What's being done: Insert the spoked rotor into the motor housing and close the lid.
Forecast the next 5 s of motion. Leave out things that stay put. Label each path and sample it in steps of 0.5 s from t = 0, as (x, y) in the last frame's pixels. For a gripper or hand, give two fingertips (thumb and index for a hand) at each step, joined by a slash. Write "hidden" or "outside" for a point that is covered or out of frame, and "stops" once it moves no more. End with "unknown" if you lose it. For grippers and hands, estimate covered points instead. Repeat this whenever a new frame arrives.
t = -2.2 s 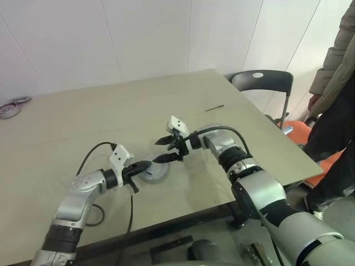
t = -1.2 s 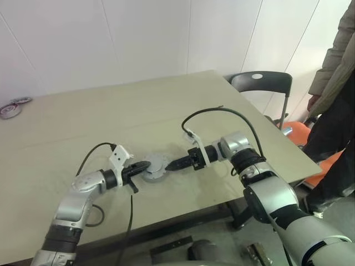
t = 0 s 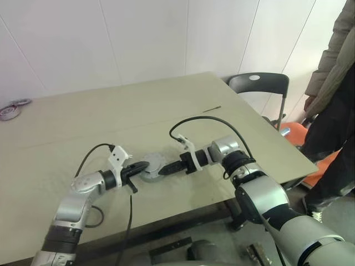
grey round lid: (153, 166) (148, 166) (144, 167) (143, 166) (140, 166) (137, 168) (138, 166) (139, 165) (139, 165) (139, 165) (141, 161)
grey motor housing: (153, 169) (148, 169) (144, 170) (143, 169) (141, 169) (137, 169) (138, 168) (139, 167) (140, 167) (139, 167) (142, 164)
left gripper: (149, 162)/(148, 165) (150, 162)/(149, 165) (150, 162)/(149, 164) (150, 160)/(149, 163) (148, 156)/(147, 158) (135, 144)/(134, 147) (127, 157)/(126, 159) (120, 170)/(118, 172) (115, 177)/(114, 179) stops
right gripper: (159, 172)/(158, 174) (151, 170)/(151, 171) (150, 170)/(150, 172) (152, 169)/(151, 171) (150, 166)/(150, 168) (146, 164)/(146, 166) (148, 163)/(148, 165) (149, 162)/(149, 164) (150, 161)/(150, 163) (149, 161)/(150, 163) (152, 158)/(153, 161)
human hand: (305, 108)/(306, 111) (300, 107)/(302, 111) (297, 105)/(298, 109) (297, 104)/(299, 108) (296, 104)/(297, 108) (294, 101)/(295, 106) (298, 101)/(300, 105) (302, 101)/(304, 104) (307, 101)/(309, 105) (311, 101)/(314, 105) (316, 101)/(318, 105)

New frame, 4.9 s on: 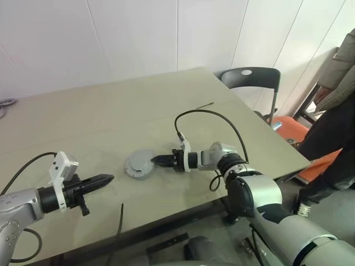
grey round lid: (140, 163) (146, 155) (151, 144) (151, 140) stops
grey motor housing: (140, 166) (147, 157) (151, 147) (151, 143) stops
left gripper: (114, 176)/(113, 178) (116, 174)/(115, 176) (117, 169)/(116, 172) (114, 164)/(114, 166) (112, 159)/(116, 160) (112, 155)/(121, 155) (120, 148)/(125, 154) (129, 143)/(129, 155) (132, 142)/(132, 155) (138, 144)/(139, 156) (147, 137)/(146, 150)
right gripper: (150, 160)/(151, 162) (158, 150)/(160, 154) (162, 140)/(164, 146) (162, 137)/(165, 143) stops
human hand: (314, 101)/(317, 105) (321, 103)/(323, 107) (321, 103)/(323, 107) (320, 104)/(323, 108) (320, 104)/(322, 108) (320, 104)/(323, 108) (324, 106)/(326, 110) (331, 115)/(334, 119) (331, 135)/(337, 143) outside outside

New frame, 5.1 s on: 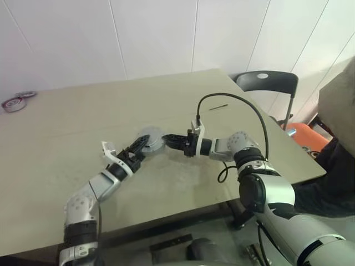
grey round lid: (151, 139) (151, 143) (151, 143) (147, 141) (145, 141) (145, 140) (144, 138) (145, 138) (145, 139) (143, 137) (117, 135)
grey motor housing: (151, 143) (152, 146) (151, 146) (148, 145) (146, 144) (145, 143) (145, 142) (145, 141) (146, 141) (144, 139) (118, 138)
left gripper: (149, 135)/(147, 148) (148, 135)/(145, 148) (149, 135)/(147, 148) (148, 132)/(146, 145) (150, 131)/(147, 144) (149, 130)/(147, 143) (149, 127)/(146, 141) (149, 127)/(146, 140) (149, 128)/(146, 141) (147, 125)/(144, 139) (119, 123)/(118, 137)
right gripper: (161, 137)/(164, 144) (162, 140)/(165, 146) (162, 140)/(165, 146) (159, 139)/(162, 145) (157, 138)/(160, 144) (157, 137)/(160, 143) (157, 134)/(160, 141) (157, 133)/(161, 141) (159, 131)/(164, 140) (165, 125)/(168, 134) (164, 131)/(168, 140)

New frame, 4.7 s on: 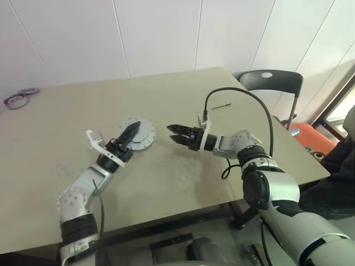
grey round lid: (137, 133) (104, 137) (71, 141) (56, 142) (56, 141) (54, 143) (53, 145) (56, 146) (58, 149) (58, 154) (57, 155)
grey motor housing: (138, 135) (105, 140) (72, 145) (57, 145) (57, 145) (55, 146) (54, 149) (57, 150) (58, 152) (59, 156) (58, 158)
left gripper: (140, 121)/(138, 135) (106, 125)/(105, 138) (72, 129)/(73, 142) (56, 130)/(58, 143) (57, 131)/(58, 143) (55, 133)/(55, 145) (54, 136)/(54, 148) (60, 136)/(58, 148) (68, 141)/(65, 152) (75, 154)/(70, 161) (84, 161)/(80, 166)
right gripper: (166, 127)/(170, 136) (163, 133)/(167, 142) (160, 140)/(165, 148) (160, 142)/(165, 149) (161, 142)/(167, 150) (162, 142)/(168, 150) (163, 144)/(170, 151) stops

